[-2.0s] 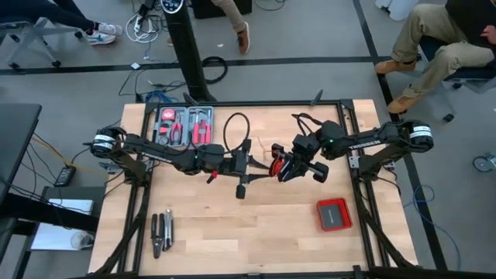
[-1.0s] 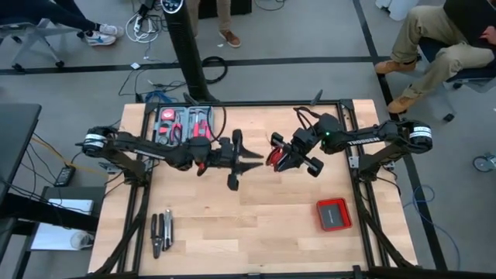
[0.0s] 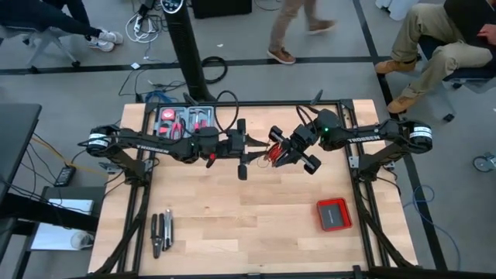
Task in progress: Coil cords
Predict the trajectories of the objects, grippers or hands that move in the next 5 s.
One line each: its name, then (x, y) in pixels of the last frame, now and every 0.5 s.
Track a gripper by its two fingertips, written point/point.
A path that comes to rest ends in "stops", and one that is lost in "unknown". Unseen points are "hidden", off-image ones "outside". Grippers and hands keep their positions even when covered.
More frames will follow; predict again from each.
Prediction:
spool of red wire: (274, 153) (272, 151) (269, 149) (268, 148) (268, 144) (267, 143) (265, 147) (264, 152) (265, 157) stops
robot's left gripper: (269, 145)/(269, 151) (270, 141)/(271, 148) (270, 140)/(271, 147) (269, 138)/(269, 138) (271, 153)/(271, 153) (269, 167)/(269, 167) (255, 168)/(255, 168) (254, 163)/(254, 163) (254, 159)/(254, 159) (254, 161)/(254, 161) (253, 158)/(253, 163)
robot's right gripper: (275, 165)/(275, 164) (276, 165)/(276, 165) (271, 161)/(271, 161) (270, 160)/(270, 160) (272, 157)/(271, 157) (271, 152)/(271, 152) (269, 157)/(269, 157) (269, 162)/(268, 162) (270, 168)/(270, 168) stops

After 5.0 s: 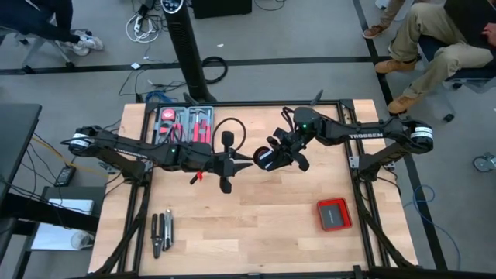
spool of red wire: (263, 158) (267, 146) (267, 141) (272, 143) (277, 148) (280, 153) (279, 151) (274, 151) (274, 152) (274, 149) (276, 134)
robot's left gripper: (253, 158)/(253, 163) (259, 163)/(259, 168) (272, 157)/(273, 161) (267, 143)/(269, 147) (264, 152)/(265, 156) (265, 146)/(266, 151) (267, 141)/(268, 148) (267, 139)/(268, 147) (269, 145)/(269, 147) (269, 144)/(269, 144) (270, 130)/(270, 130)
robot's right gripper: (267, 170)/(267, 170) (270, 159)/(270, 159) (266, 151)/(266, 151) (278, 152)/(278, 152) (280, 157)/(280, 157) (280, 161)/(280, 161) (278, 158)/(278, 158) (271, 158)/(271, 158) (270, 158)/(270, 158) (278, 156)/(278, 151) (287, 139)/(288, 134)

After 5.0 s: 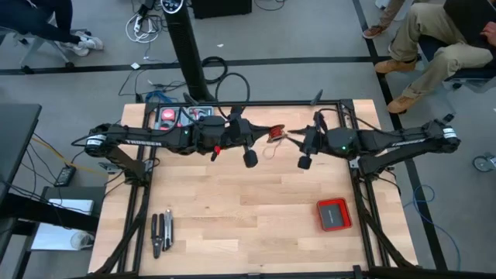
spool of red wire: (276, 134) (272, 123) (269, 111) stops
robot's left gripper: (270, 130)/(270, 130) (264, 114)/(264, 114) (261, 109)/(261, 109) (259, 103)/(259, 103) (260, 103)/(260, 103) stops
robot's right gripper: (287, 139)/(288, 134) (288, 126)/(291, 121) (279, 123)/(282, 120) (273, 119)/(277, 115) (277, 117)/(281, 113) (276, 117)/(279, 114) (275, 116)/(278, 113) (282, 121)/(284, 118) (286, 119)/(288, 116) (286, 117)/(287, 114) (287, 114)/(287, 112)

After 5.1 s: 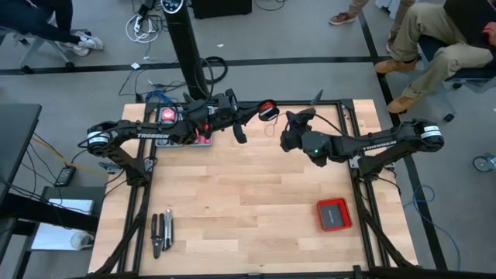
robot's right gripper: (287, 113)/(287, 112) (299, 119)/(300, 119) (304, 147)/(304, 147) (313, 173)/(313, 173) (325, 190)/(325, 190) (335, 183)/(336, 183) (329, 181)/(333, 177) (292, 147)/(294, 142) (281, 135)/(281, 131) (284, 120)/(287, 116) (278, 124)/(282, 120)

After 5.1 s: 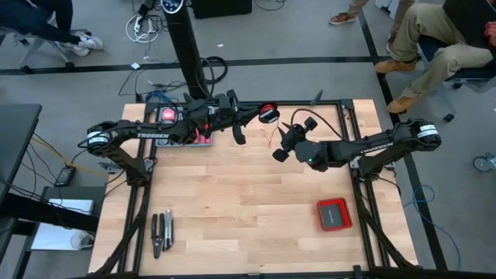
robot's left gripper: (262, 108)/(262, 108) (262, 109)/(262, 109) (262, 109)/(262, 109) (262, 110)/(262, 110) (262, 109)/(262, 109) (259, 101)/(259, 101) (262, 104)/(262, 104) (263, 108)/(263, 108) (264, 109)/(264, 109) (264, 109)/(264, 109) (270, 114)/(270, 114)
robot's right gripper: (278, 126)/(282, 123) (280, 130)/(282, 127) (278, 130)/(280, 127) (277, 129)/(279, 126) (272, 129)/(272, 129) (260, 133)/(260, 133) (253, 132)/(253, 132) (256, 139)/(256, 139) (257, 136)/(257, 136) (270, 150)/(270, 148) (281, 141)/(279, 138)

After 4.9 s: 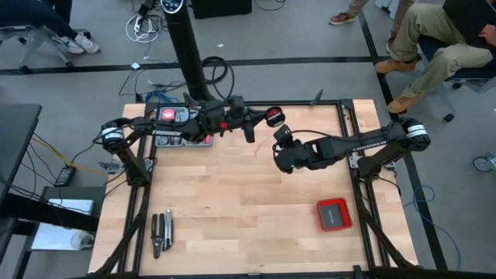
spool of red wire: (274, 117) (272, 119) (271, 126) (270, 127) (270, 128) (270, 128) (270, 126) (266, 119) (265, 129) (263, 138) (267, 144)
robot's left gripper: (268, 113)/(268, 113) (268, 116)/(268, 116) (265, 120)/(265, 120) (265, 121)/(265, 121) (265, 122)/(265, 122) (265, 122)/(265, 122) (264, 121)/(264, 121) (260, 115)/(260, 115) (252, 117)/(252, 117) (259, 133)/(259, 133) (264, 137)/(264, 137)
robot's right gripper: (279, 142)/(277, 139) (282, 138)/(280, 136) (282, 142)/(280, 141) (284, 141)/(282, 140) (283, 139)/(281, 139) (279, 136)/(279, 136) (269, 150)/(269, 150) (263, 151)/(263, 150) (280, 160)/(281, 157) (288, 151)/(289, 148) (290, 146)/(291, 143)

